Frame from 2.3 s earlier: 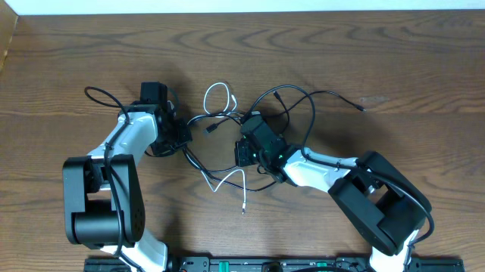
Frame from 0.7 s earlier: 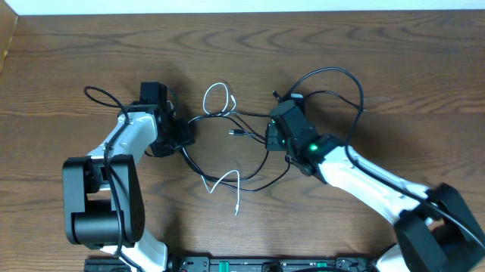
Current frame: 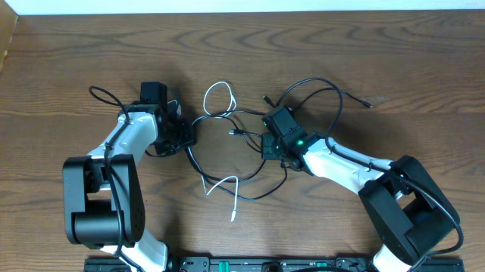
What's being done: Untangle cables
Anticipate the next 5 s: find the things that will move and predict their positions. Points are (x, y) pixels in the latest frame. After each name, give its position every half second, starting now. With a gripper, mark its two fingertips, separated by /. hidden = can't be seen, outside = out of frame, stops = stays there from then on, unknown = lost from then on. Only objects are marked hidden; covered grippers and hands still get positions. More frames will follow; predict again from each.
white cable: (213, 144) (214, 147) (216, 149) stops
long black cable: (255, 132) (258, 132) (262, 131) (267, 131) stops
short black cable: (241, 152) (242, 155) (245, 157) stops
robot's left gripper: (185, 145)/(195, 141) (168, 152)/(181, 147) (195, 149)/(200, 148) (204, 146)/(214, 144) (195, 146)/(209, 142) (175, 134)/(207, 126) (168, 144)/(201, 138) (170, 147)/(203, 140) (176, 145)/(208, 138) stops
robot's right gripper: (264, 146)/(275, 147) (258, 151)/(272, 150) (265, 152)/(267, 151) (259, 153)/(280, 151) (258, 153)/(280, 151) (255, 153)/(283, 150) stops

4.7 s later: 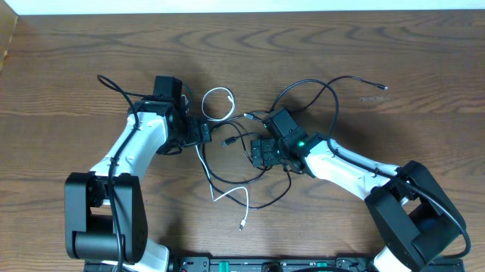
robot's left gripper: (176, 144)/(208, 137) (176, 143)/(208, 136) (176, 143)/(208, 136) (176, 143)/(208, 136) (177, 141)/(208, 134) (178, 140)/(209, 133) (193, 141)/(210, 137) (197, 143)/(211, 139) (204, 143)/(217, 139) (207, 142)/(217, 136) (212, 141)/(219, 134)
robot's right gripper: (253, 152)/(285, 149) (256, 155)/(288, 151) (275, 146)/(310, 142) (284, 143)/(319, 141) stops

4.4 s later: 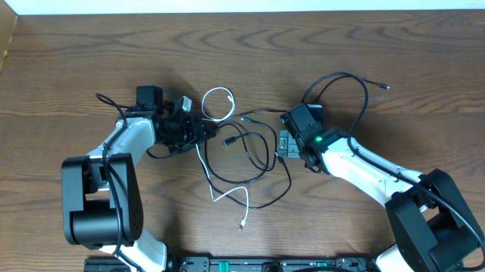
white cable: (217, 152) (218, 153) (219, 153) (219, 154) (221, 157) (221, 158) (221, 159) (216, 159) (201, 154) (186, 145) (186, 144)
long black cable: (269, 131) (271, 130) (273, 130) (274, 130) (276, 131) (276, 131) (276, 131) (263, 128) (244, 119) (231, 112) (231, 117)
robot's left gripper: (205, 140)/(215, 134) (213, 142)/(220, 135) (217, 138)/(218, 137) (220, 136)/(221, 136) (222, 142)/(222, 141) (222, 142)/(222, 141) (223, 142)/(223, 141) (221, 131)/(221, 130) (203, 108)/(203, 108) (198, 98)/(199, 99) (197, 96)/(200, 97)

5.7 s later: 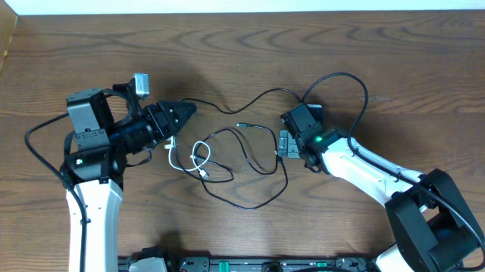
white cable: (185, 150) (180, 154) (176, 157) (187, 155) (196, 154) (206, 154) (217, 156) (222, 158) stops
long black cable: (224, 132) (216, 159) (214, 161) (217, 163) (219, 164) stops
robot's left gripper: (186, 111)/(194, 106) (159, 117)/(171, 109) (159, 120)/(160, 120) (181, 141)/(182, 140) (213, 143)/(214, 142) (242, 147)/(243, 147) (270, 155)/(270, 155) (275, 157)/(276, 157) stops

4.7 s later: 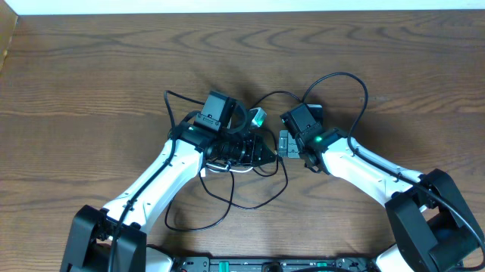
white cable: (223, 159) (223, 159) (223, 159) (221, 160) (217, 164) (212, 170) (207, 173) (201, 167) (195, 161) stops
robot's left gripper: (275, 158)/(275, 158) (275, 158)/(275, 158) (274, 158)/(275, 158) (272, 157)/(272, 157) (257, 167)/(258, 167) (255, 162)/(275, 162) (230, 161)/(262, 163) (212, 149)/(246, 153) (185, 133)/(220, 132) (131, 151)/(167, 136) (126, 153)/(162, 136)
robot's right gripper: (287, 141)/(321, 142) (287, 141)/(321, 142) (279, 143)/(313, 145) (270, 157)/(297, 158) (290, 152)/(310, 158) (274, 156)/(285, 154) (282, 147)/(294, 147) (282, 146)/(297, 149) (271, 150)/(289, 152) (230, 145)/(249, 142) (203, 122)/(224, 119)

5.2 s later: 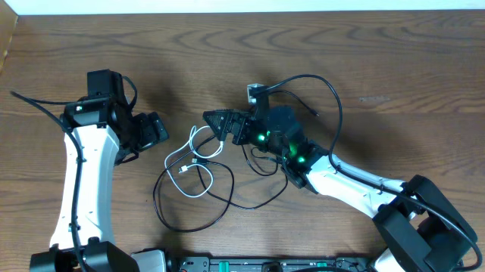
white cable: (193, 159) (193, 159) (192, 159) (190, 160) (190, 160) (190, 160) (190, 160) (190, 160) (190, 160) (187, 159) (183, 158)
robot's right gripper: (206, 115)/(228, 115) (210, 119)/(234, 122) (205, 126)/(227, 131) (187, 116)/(207, 121) (190, 124)/(212, 129) (197, 124)/(221, 130) (198, 123)/(222, 130) (203, 123)/(227, 130) (203, 122)/(226, 129) (186, 127)/(201, 132) (184, 137)/(192, 140)

